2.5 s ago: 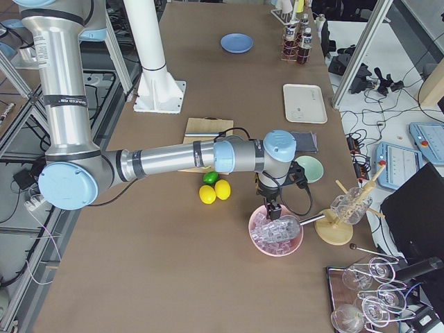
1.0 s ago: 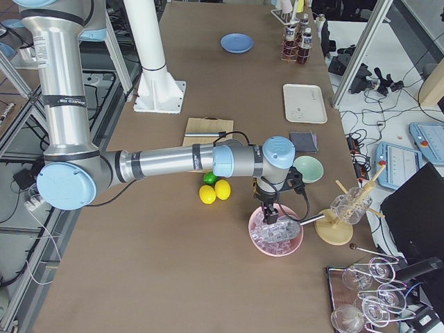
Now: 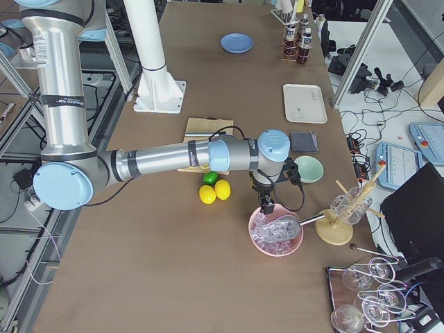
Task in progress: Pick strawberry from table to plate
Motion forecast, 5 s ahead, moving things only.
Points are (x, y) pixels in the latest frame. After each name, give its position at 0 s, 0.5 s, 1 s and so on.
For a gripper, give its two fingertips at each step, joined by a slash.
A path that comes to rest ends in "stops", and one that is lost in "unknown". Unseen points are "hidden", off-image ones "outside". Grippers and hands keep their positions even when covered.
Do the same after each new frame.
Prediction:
blue plate: (237, 43) (237, 43) (237, 43) (237, 43) (239, 46) (245, 53) (251, 60) (250, 70) (247, 81) (243, 84) (240, 87)
robot's left gripper: outside/(240, 4) (241, 16)/(240, 21) (244, 28)/(243, 33) (243, 34)/(242, 38) (242, 38)/(242, 40) (247, 42)/(247, 42) (247, 52)/(247, 52) (245, 65)/(245, 65) (239, 74)/(240, 74) (235, 78)/(235, 78) (233, 80)/(233, 80)
robot's right gripper: (254, 189)/(263, 211) (251, 181)/(260, 203) (252, 177)/(262, 197) (252, 175)/(262, 195) (256, 168)/(265, 186) (268, 154)/(275, 168) (271, 143)/(276, 155) (273, 146)/(276, 157) (273, 151)/(276, 161) stops

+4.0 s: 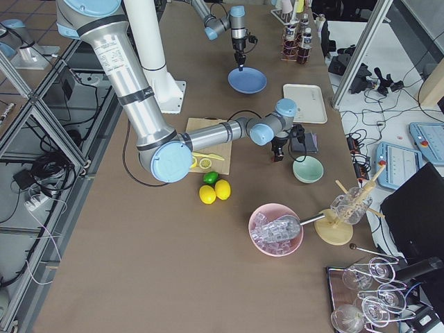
blue plate: (247, 80) (244, 84) (240, 87) (238, 89) stops
red strawberry: (275, 159) hidden hidden hidden hidden hidden hidden hidden hidden (237, 93) hidden
robot's left gripper: (240, 73)/(240, 73) (235, 77)/(235, 78) (233, 80)/(233, 80) (231, 81)/(231, 81) (230, 79)/(232, 81) (236, 67)/(240, 71) (243, 54)/(245, 58) (244, 46)/(246, 50) (244, 45)/(246, 49) (247, 39)/(249, 43) (255, 14)/(255, 19)
robot's right gripper: (273, 151)/(276, 161) (274, 153)/(276, 161) (273, 154)/(275, 162) (273, 156)/(275, 161) (276, 146)/(277, 151) (265, 115)/(266, 119) (243, 89)/(242, 93) (236, 88)/(236, 92) (236, 90)/(235, 95) (245, 83)/(243, 95) (264, 100)/(266, 113)

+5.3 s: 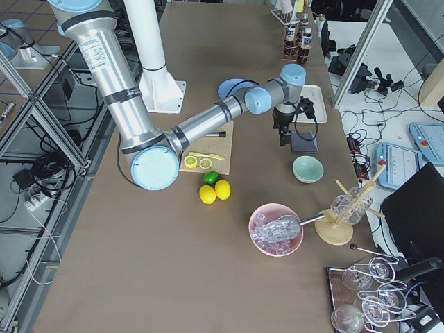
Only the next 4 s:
robot's left gripper: outside/(254, 1) outside stops
robot's right gripper: (275, 127)/(280, 143) (267, 181)/(274, 202) (252, 203)/(257, 228) (250, 206)/(255, 231) (248, 206)/(253, 230) (252, 204)/(257, 228) (251, 203)/(256, 226) (252, 202)/(257, 226) (256, 199)/(261, 223)

